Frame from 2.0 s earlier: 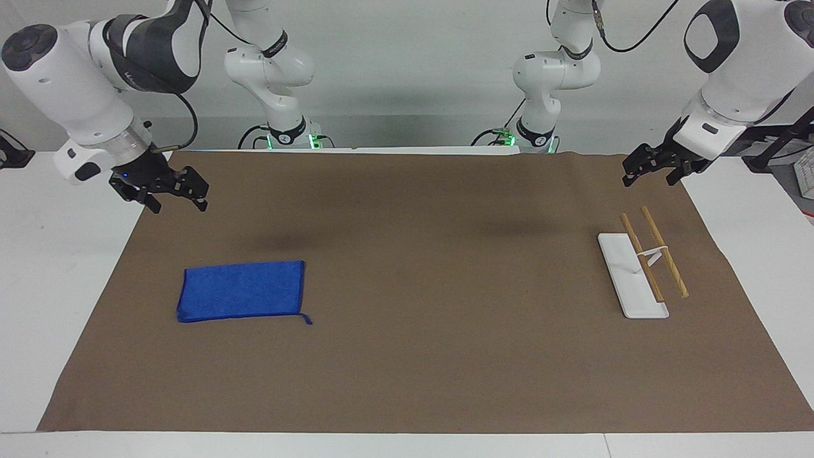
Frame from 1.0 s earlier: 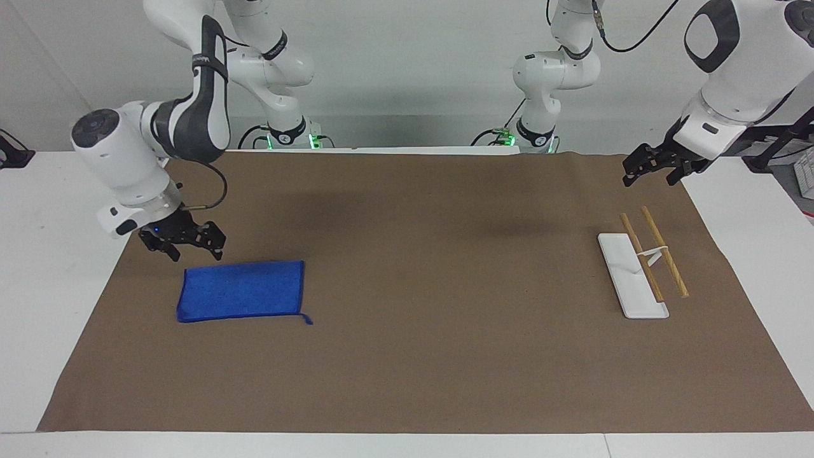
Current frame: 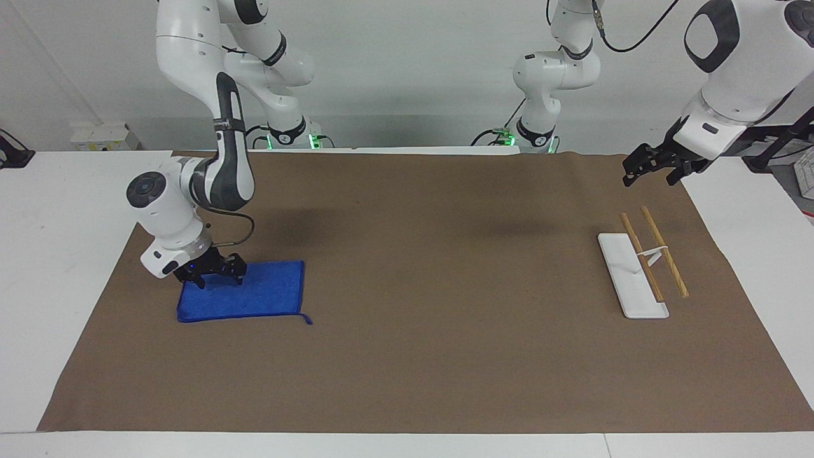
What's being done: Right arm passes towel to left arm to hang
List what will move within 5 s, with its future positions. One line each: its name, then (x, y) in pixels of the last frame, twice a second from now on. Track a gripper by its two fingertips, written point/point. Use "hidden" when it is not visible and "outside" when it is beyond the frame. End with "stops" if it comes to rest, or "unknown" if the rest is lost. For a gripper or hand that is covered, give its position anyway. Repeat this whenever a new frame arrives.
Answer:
blue towel: (243, 291) (243, 291) (248, 288) (258, 283) (295, 262) (396, 225) (488, 208) (510, 203) (521, 196) stops
robot's left gripper: (629, 183)/(669, 181) (629, 183)/(669, 181) (629, 183)/(669, 181) (628, 183)/(668, 181) (629, 186)/(665, 178) (609, 198)/(622, 177) (575, 201)/(569, 173) (549, 203)/(541, 175) (553, 215)/(539, 189) (545, 206)/(545, 205) (550, 206)/(549, 205)
robot's right gripper: (205, 286)/(240, 283) (213, 288)/(242, 285) (227, 289)/(232, 288) (233, 276)/(237, 277) (277, 246)/(280, 248) (378, 210)/(381, 213) (476, 191)/(477, 194) (503, 185)/(504, 187) (513, 179)/(514, 181) stops

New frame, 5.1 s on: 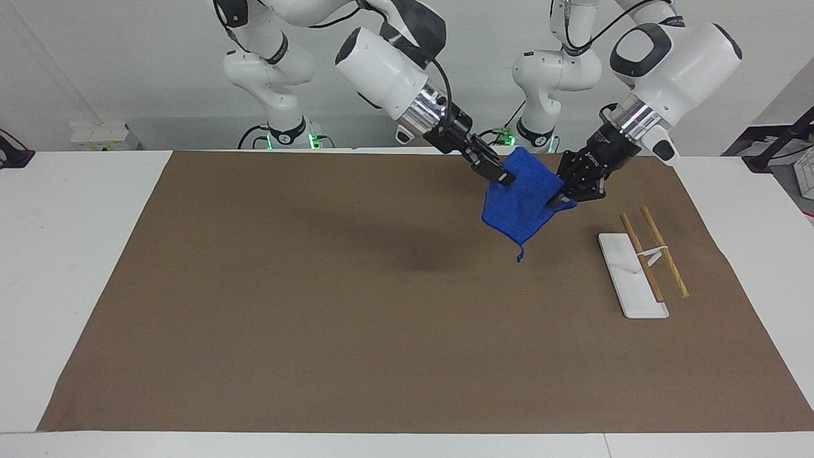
blue towel: (524, 196) (535, 209) (564, 234) (580, 232) (621, 250) (645, 242) (663, 245) (671, 252) (667, 254) (654, 253) (644, 256)
robot's left gripper: (551, 206)/(551, 205) (559, 207)/(558, 207) (588, 217)/(587, 217) (619, 227)/(618, 226) (645, 237)/(644, 236) (682, 233)/(682, 233) (716, 241)/(715, 240) (728, 251)/(727, 251) (717, 251)/(717, 251) (725, 253)/(712, 244) (755, 237)/(745, 217)
robot's right gripper: (512, 180)/(513, 183) (505, 171)/(513, 187) (489, 184)/(505, 196) (381, 227)/(416, 231) (238, 234)/(279, 234) (169, 209)/(212, 209) (172, 204)/(215, 203) stops

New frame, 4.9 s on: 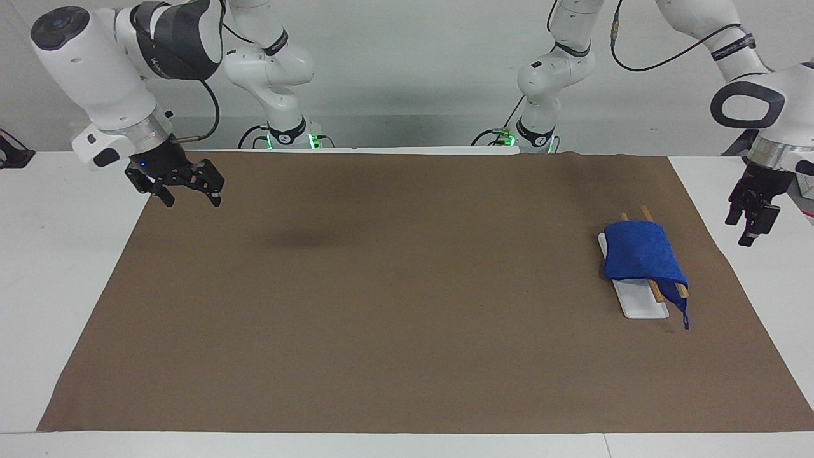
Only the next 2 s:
robot's left gripper: (749, 242)/(736, 222) (745, 214)/(749, 191) (687, 177)/(718, 164) (632, 162)/(674, 158) (632, 161)/(673, 158)

